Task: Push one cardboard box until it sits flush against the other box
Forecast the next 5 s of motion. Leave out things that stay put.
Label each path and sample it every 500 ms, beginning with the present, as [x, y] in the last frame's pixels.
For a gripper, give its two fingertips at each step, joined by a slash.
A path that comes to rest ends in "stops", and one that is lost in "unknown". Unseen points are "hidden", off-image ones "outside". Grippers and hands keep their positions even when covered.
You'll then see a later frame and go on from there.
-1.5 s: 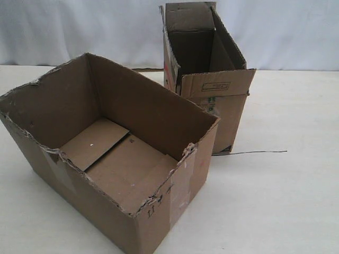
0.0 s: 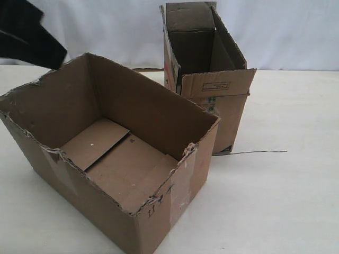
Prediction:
wide torn cardboard box: [111, 147] [111, 147] [111, 147] [111, 147] [111, 147] [111, 147] [111, 147] [110, 147] [108, 147] [107, 146] [102, 139]
robot's left gripper: [65, 64]/[65, 64] [169, 143]/[169, 143] [206, 226]/[206, 226] [190, 235]/[190, 235] [183, 225]/[183, 225] [167, 219]/[167, 219] [168, 223]/[168, 223] [145, 238]/[145, 238] [139, 225]/[139, 225] [146, 226]/[146, 226] [110, 213]/[110, 213]

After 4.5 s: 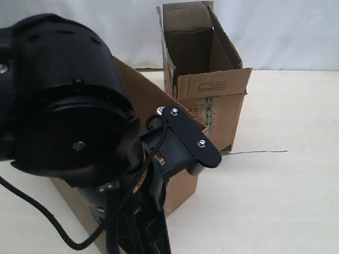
wide torn cardboard box: [107, 146] [102, 139] [91, 120] [89, 102] [85, 94] [85, 94] [85, 94] [85, 94] [87, 93] [94, 91] [103, 90]
robot's left gripper: [146, 226]/[146, 226] [110, 213]/[110, 213] [74, 174]/[74, 174] [81, 136]/[81, 136] [88, 114]/[88, 114] outside outside [11, 78]/[11, 78] [33, 63]/[33, 63] [65, 68]/[65, 68] [80, 73]/[80, 73]

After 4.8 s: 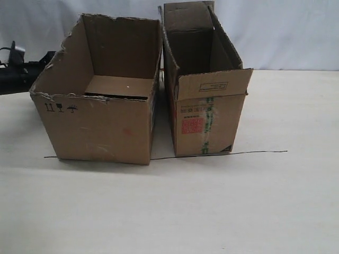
wide torn cardboard box: [100, 90] [105, 91] [105, 91] [107, 91] [112, 91] [118, 91] [120, 92] [119, 92] [119, 92] [120, 91] [122, 87]
narrow cardboard box with flaps: [203, 80] [208, 80] [209, 80] [209, 80] [211, 80] stops
robot's left gripper: [76, 73]/[76, 73] [52, 66]/[52, 66] [15, 67]/[15, 67] [31, 105]/[31, 105] [49, 95]/[49, 95] [54, 90]/[54, 90] [51, 85]/[51, 85] [38, 88]/[38, 88] [95, 126]/[95, 126] [124, 119]/[124, 119] [131, 109]/[131, 109]

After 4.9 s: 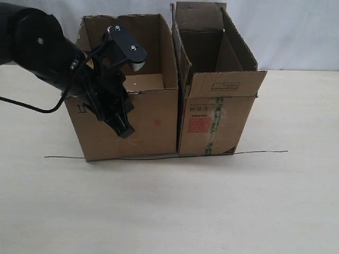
robot's left gripper: [131, 109]/[131, 109] [117, 82]/[117, 82] [35, 46]/[35, 46] outside outside outside outside outside stops

